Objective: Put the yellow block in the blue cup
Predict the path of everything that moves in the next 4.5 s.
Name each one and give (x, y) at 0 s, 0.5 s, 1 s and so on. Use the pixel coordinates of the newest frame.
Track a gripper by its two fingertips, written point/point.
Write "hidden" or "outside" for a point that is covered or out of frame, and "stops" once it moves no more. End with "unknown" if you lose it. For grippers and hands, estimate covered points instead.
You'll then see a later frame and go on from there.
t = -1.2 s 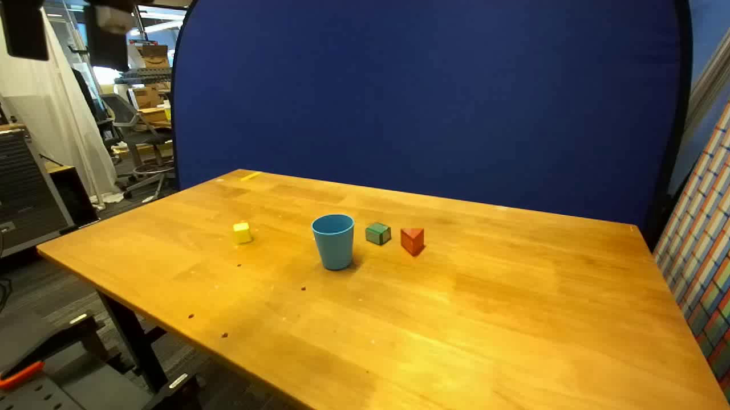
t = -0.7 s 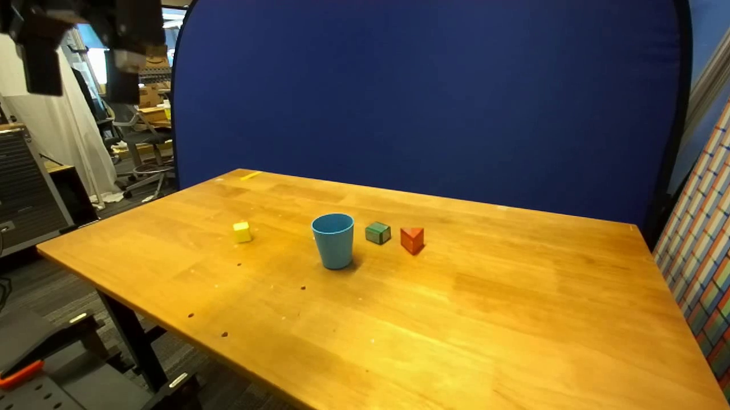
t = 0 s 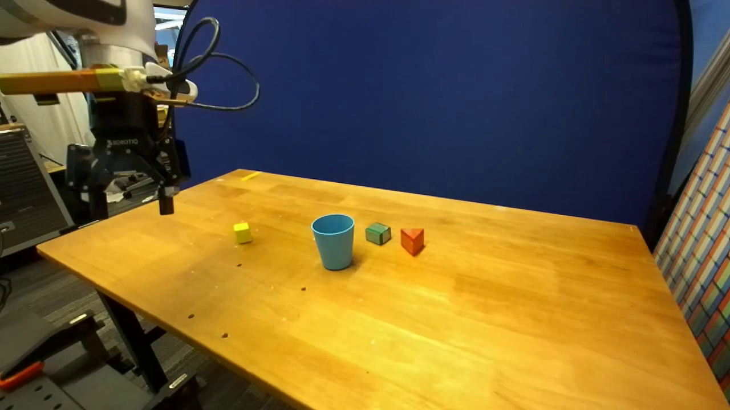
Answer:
yellow block: (242, 232) (242, 232) (242, 232) (244, 232) (262, 217) (288, 195) (312, 185) (314, 197) hidden hidden
gripper: (166, 214)/(104, 219) (222, 214)/(173, 217) (261, 219)/(218, 220) (269, 236)/(232, 236) (267, 236)/(252, 237) (300, 200)/(283, 201) (324, 192)/(307, 192) (329, 208)/(313, 208) (352, 202)/(322, 201) unknown

